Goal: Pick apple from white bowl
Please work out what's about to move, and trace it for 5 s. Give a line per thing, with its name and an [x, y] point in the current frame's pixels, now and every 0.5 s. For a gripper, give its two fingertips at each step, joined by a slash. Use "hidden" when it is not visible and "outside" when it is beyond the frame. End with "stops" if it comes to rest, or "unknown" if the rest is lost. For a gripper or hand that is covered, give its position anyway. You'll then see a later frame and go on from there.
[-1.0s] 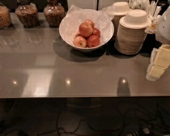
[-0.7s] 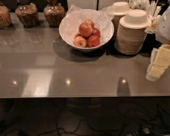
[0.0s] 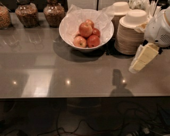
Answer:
robot gripper: [132, 71]/[135, 29] [116, 59]/[124, 20] [104, 48]/[111, 10] [96, 45]/[103, 9] [88, 41]/[95, 7] [86, 39]/[93, 9] [85, 34]/[89, 16] [84, 32]/[87, 20] [84, 37]/[90, 17] [83, 38]/[88, 20] [83, 37]/[87, 21]

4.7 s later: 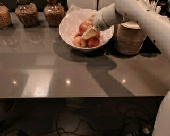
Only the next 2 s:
red apple: [86, 29] [85, 29] [85, 29] [86, 28] [88, 24]
robot gripper: [83, 38]/[87, 21] [83, 37]/[87, 22] [83, 36]/[86, 23] [84, 35]/[87, 22] [86, 32]/[89, 18]

